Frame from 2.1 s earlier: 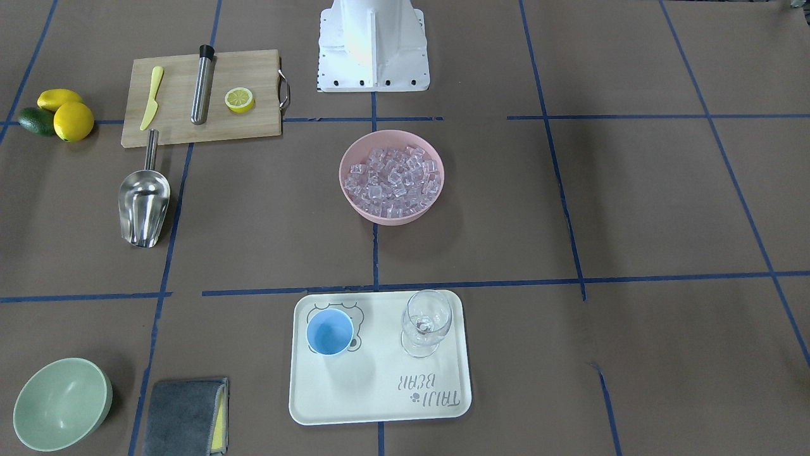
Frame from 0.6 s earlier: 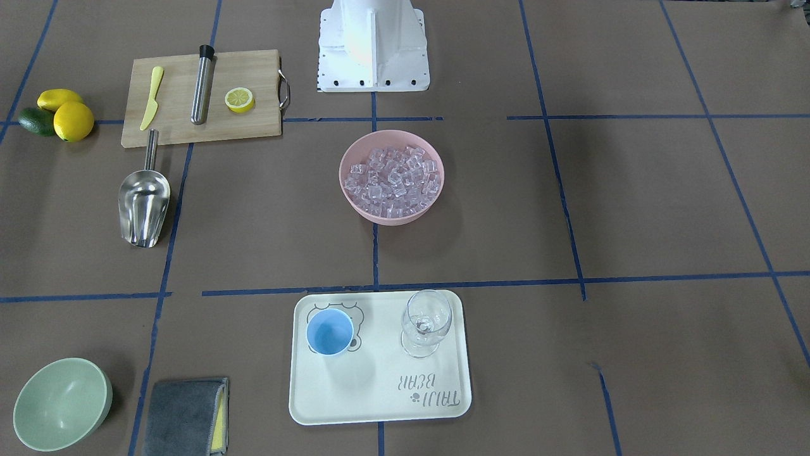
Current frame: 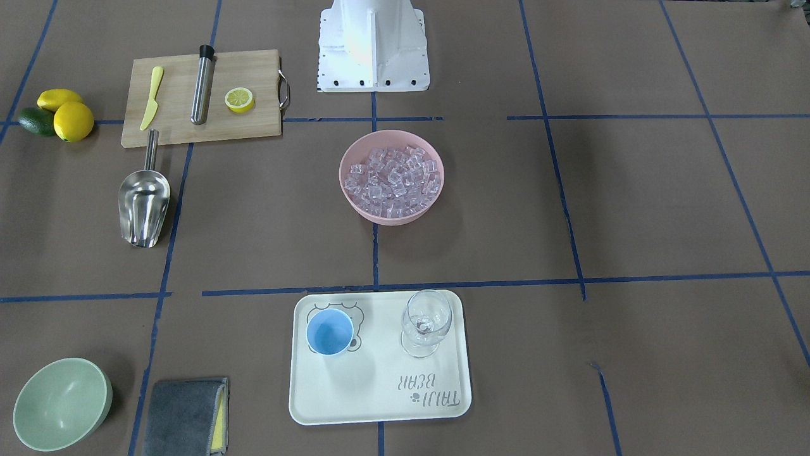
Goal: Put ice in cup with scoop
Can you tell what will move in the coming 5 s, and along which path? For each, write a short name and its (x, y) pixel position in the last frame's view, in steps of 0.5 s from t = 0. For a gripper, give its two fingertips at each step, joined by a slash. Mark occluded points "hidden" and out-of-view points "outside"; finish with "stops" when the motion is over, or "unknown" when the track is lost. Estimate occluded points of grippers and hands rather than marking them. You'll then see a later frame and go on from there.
robot's left gripper: outside outside/(799, 206) (705, 239)/(665, 200) (576, 214)/(557, 172) (485, 198)/(478, 160) (452, 195)/(448, 159) (445, 198)/(440, 163) stops
robot's right gripper: outside outside outside outside outside outside (40, 192)/outside (93, 148)/(45, 154) (149, 143)/(104, 143) (169, 152)/(128, 152) (169, 153)/(141, 153)

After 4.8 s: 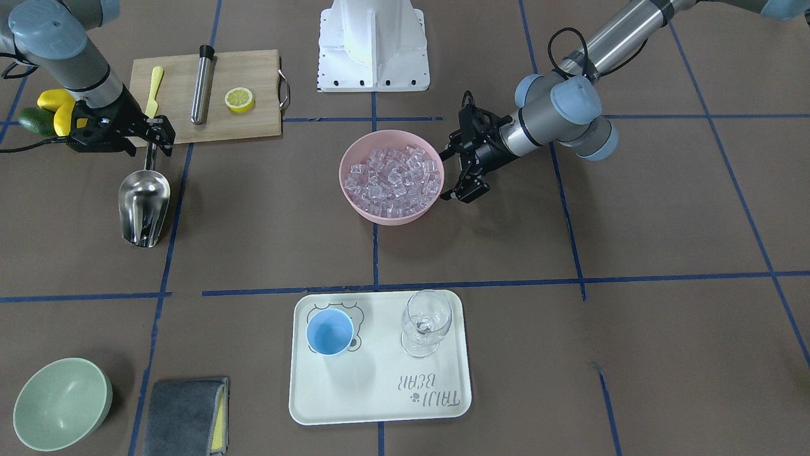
metal scoop: (144, 200) (144, 200) (146, 199) (168, 185) (192, 172) (228, 160) (267, 149) (310, 138) (330, 132) (335, 135) (341, 142)
robot's right gripper: (172, 152)/(134, 152) (163, 153)/(152, 153) (166, 148)/(157, 149) (169, 145)/(159, 149) (177, 138)/(167, 143) (190, 132)/(182, 139) (237, 103)/(228, 108) (279, 86)/(270, 91) (283, 86)/(276, 93) (283, 92)/(277, 98) (296, 99)/(290, 106)

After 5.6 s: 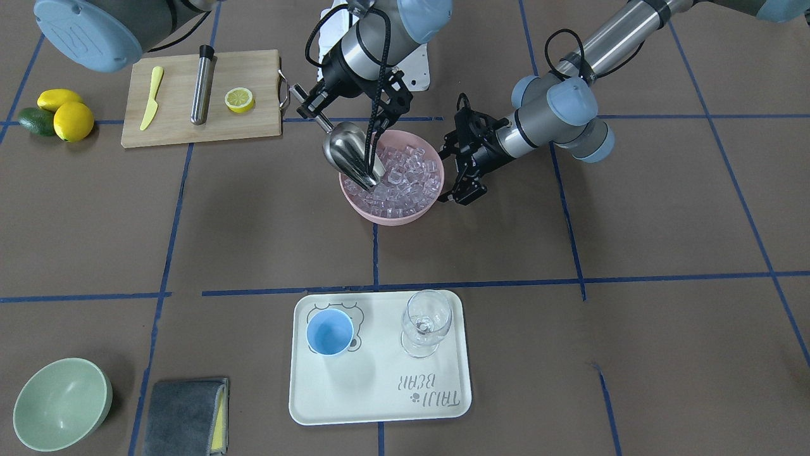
metal scoop: (349, 151) (362, 157) (372, 164) (375, 166) (376, 167) (377, 167) (381, 167) (378, 167) (372, 165) (362, 168) (338, 189)
clear ice cube: (425, 195) (428, 196) (431, 197) (438, 202) (446, 208) (454, 213) stops
robot's right gripper: (310, 107)/(304, 114) (323, 119)/(318, 125) (332, 131)/(327, 138) (334, 140)/(329, 147) (326, 140)/(321, 147) (326, 143)/(321, 149) (333, 145)/(328, 152) (331, 145)/(326, 151) (327, 141)/(321, 148) (316, 137)/(309, 144) (306, 143)/(296, 148)

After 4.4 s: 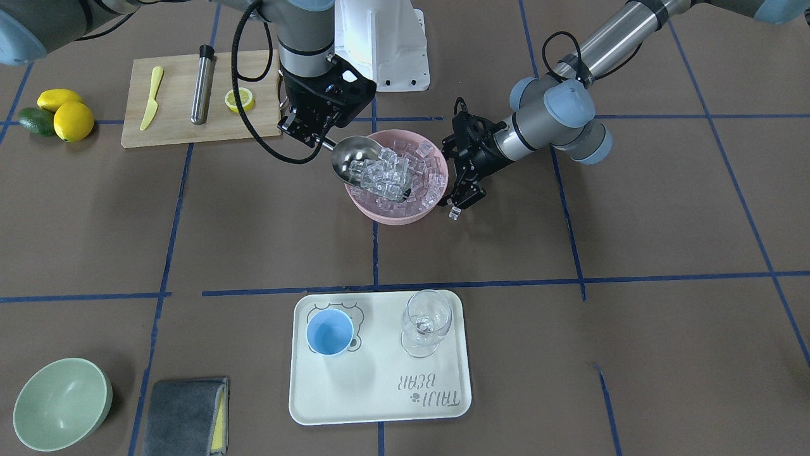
metal scoop: (367, 165) (343, 184) (310, 213) (305, 253) (304, 281) (299, 287) (292, 282) (289, 280) stops
robot's right gripper: (319, 137)/(312, 144) (308, 141)/(299, 147) (294, 155)/(282, 159) (289, 190)/(277, 194) (282, 216)/(270, 220) (276, 223)/(264, 227) (262, 212)/(250, 217) (253, 203)/(241, 208) (249, 204)/(237, 209) (249, 211)/(237, 217) (249, 211)/(237, 218)

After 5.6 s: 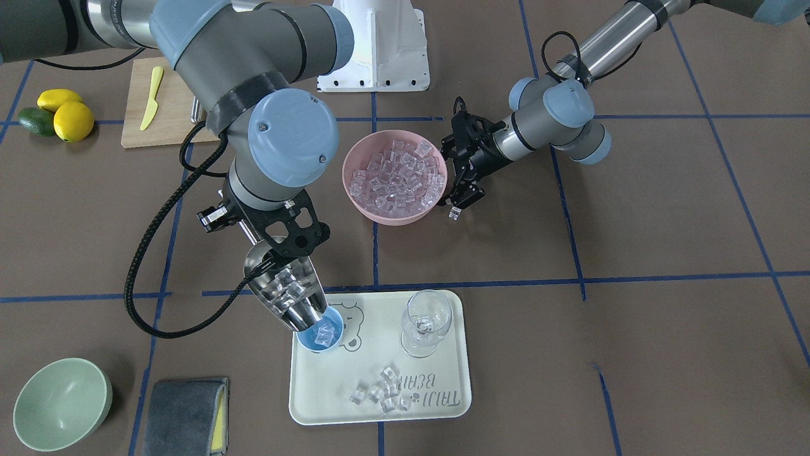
metal scoop: (283, 281) (275, 276) (266, 270) (260, 272) (255, 282) (220, 268) (165, 238) (110, 207) (95, 194) (110, 196) (125, 199)
robot's right gripper: (244, 212)/(233, 218) (238, 212)/(227, 218) (221, 205)/(210, 212) (215, 201)/(205, 208) (218, 205)/(206, 213) (218, 203)/(203, 208) (171, 165)/(156, 167) (119, 128)/(105, 128) (112, 135)/(100, 135) (154, 141)/(143, 140) (160, 143)/(150, 142)

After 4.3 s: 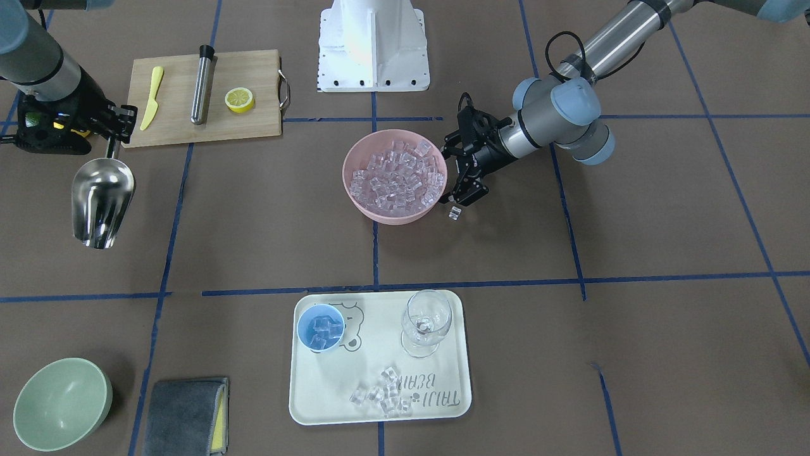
metal scoop: (103, 195) (118, 198) (133, 200) (148, 203) stops
robot's left gripper: (439, 201)/(433, 165) (439, 202)/(433, 165) (439, 201)/(433, 165) (439, 201)/(433, 165) (439, 201)/(433, 165) (442, 204)/(435, 167) (467, 220)/(457, 183) (546, 253)/(524, 216) (706, 277)/(664, 242) outside/(790, 227) outside
robot's right gripper: (137, 139)/(126, 139) (159, 141)/(148, 140) (164, 147)/(153, 146) (170, 153)/(160, 153) (180, 155)/(147, 152) (163, 169)/(115, 167) (51, 179)/outside outside outside outside outside

